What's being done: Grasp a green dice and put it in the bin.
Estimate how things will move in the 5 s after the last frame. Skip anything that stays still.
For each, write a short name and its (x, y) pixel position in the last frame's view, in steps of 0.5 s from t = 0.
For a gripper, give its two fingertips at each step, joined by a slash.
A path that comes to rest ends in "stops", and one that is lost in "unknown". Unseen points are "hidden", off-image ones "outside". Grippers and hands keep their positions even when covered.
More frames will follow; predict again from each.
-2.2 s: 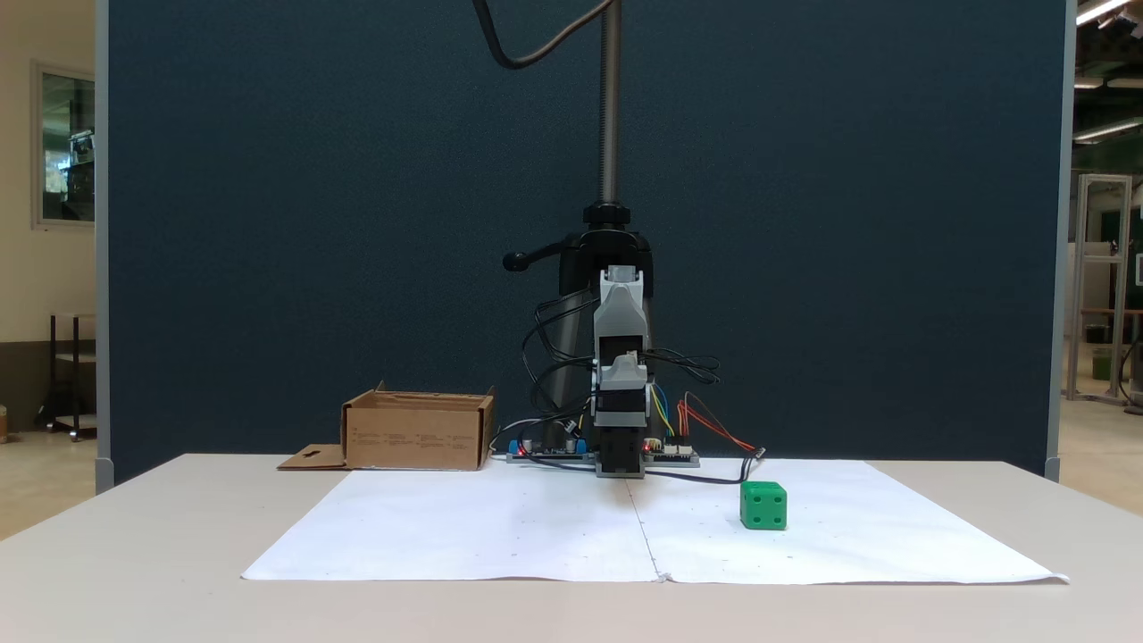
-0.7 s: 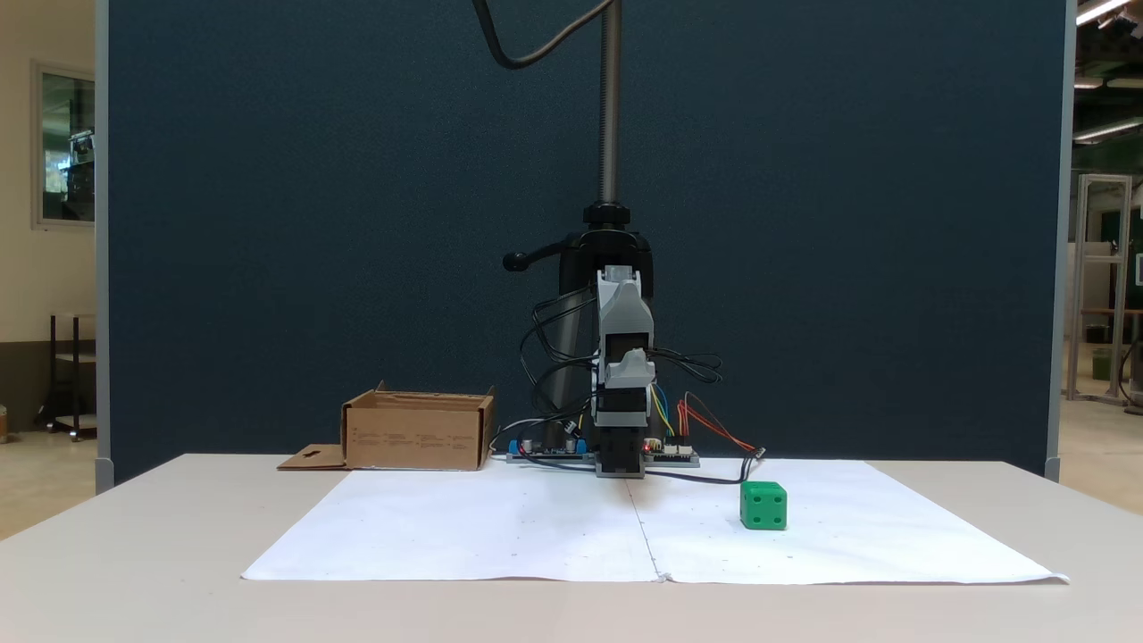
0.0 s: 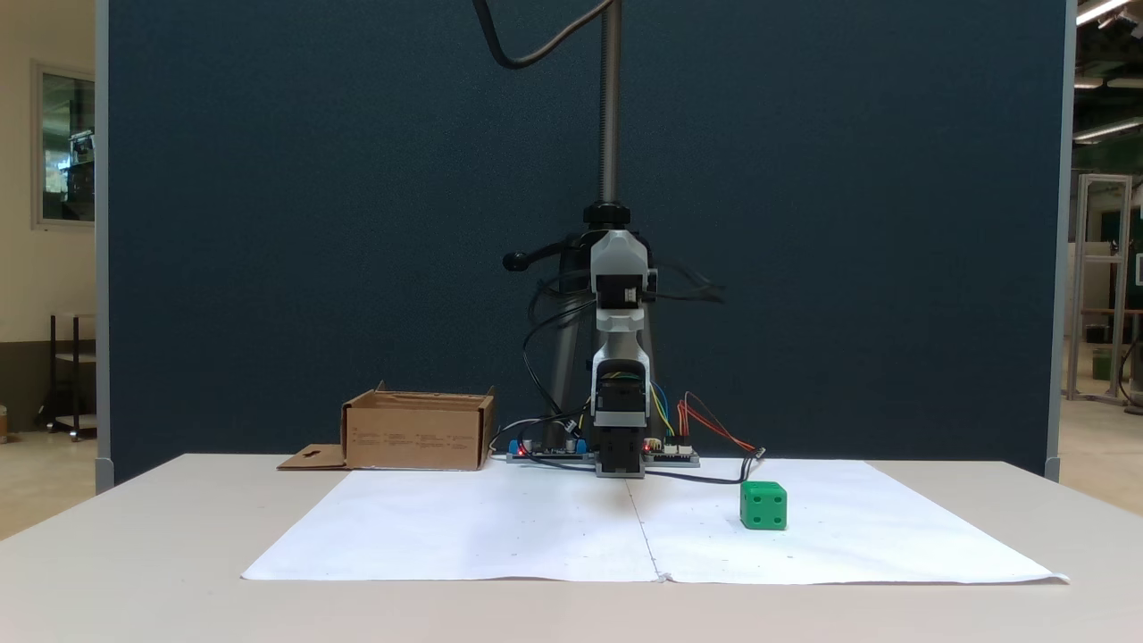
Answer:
gripper: (621, 224)/(622, 290) (621, 269)/(625, 323) (631, 384)/(635, 392) (646, 403)/(649, 395) (680, 367)/(683, 372) (737, 382)/(728, 384) (751, 399)/(744, 398) (771, 394)/(763, 399) (781, 417)/(773, 419) (773, 427)/(766, 427) (765, 456)/(759, 449)

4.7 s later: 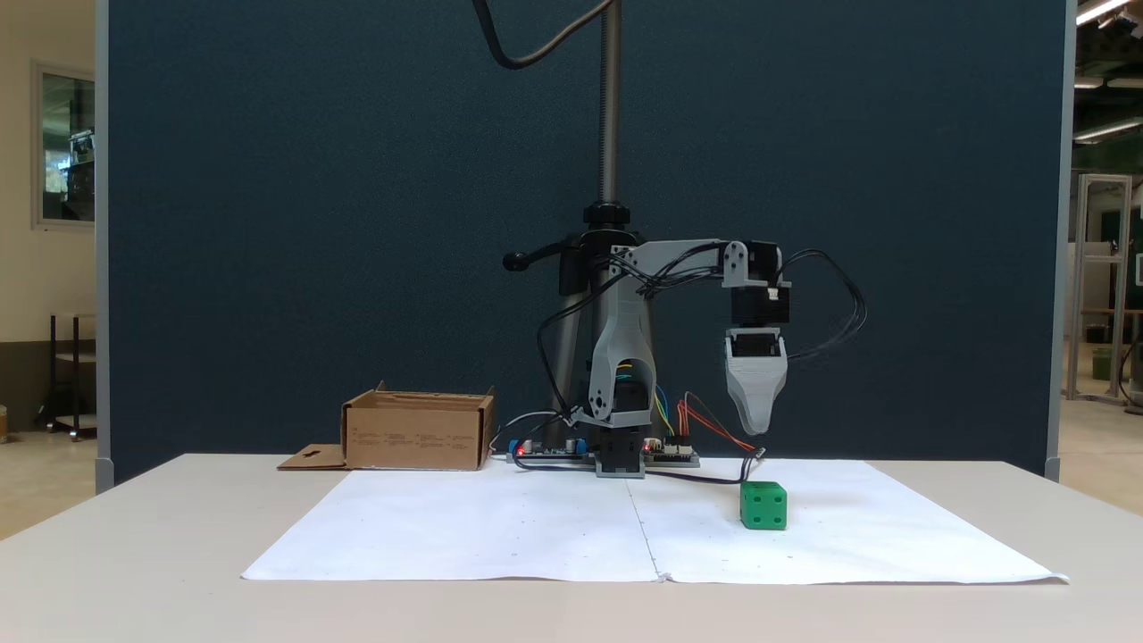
green dice: (763, 505) (763, 505) (763, 505) (763, 505) (763, 505) (763, 505) (762, 505) (757, 505) (735, 433) (643, 404) (487, 372)
gripper: (768, 438)/(761, 435) (767, 470)/(761, 462) (776, 477)/(770, 469) (771, 492)/(766, 482) (771, 538)/(767, 521) (764, 543)/(762, 525) (757, 540)/(756, 530) (754, 535)/(754, 527) (746, 453)/(750, 455) (656, 431)/(667, 436) (441, 385)/(466, 395)

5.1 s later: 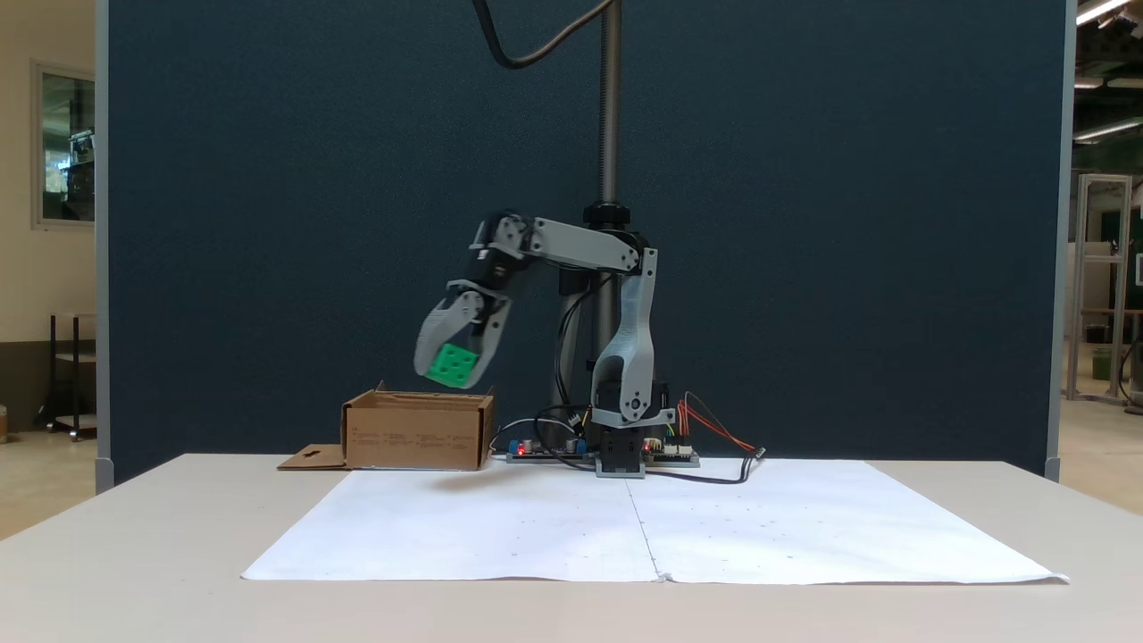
green dice: (454, 364) (416, 339) (429, 368) hidden hidden hidden hidden hidden hidden hidden hidden
gripper: (417, 376)/(443, 387) (385, 351)/(407, 363) (403, 385)/(426, 392) (386, 378)/(426, 389) (359, 304)/(400, 330) (522, 247)/(541, 293) (612, 343)/(614, 383) (649, 234)/(647, 296) (641, 312)/(639, 371) (637, 297)/(637, 356) (634, 290)/(635, 345)

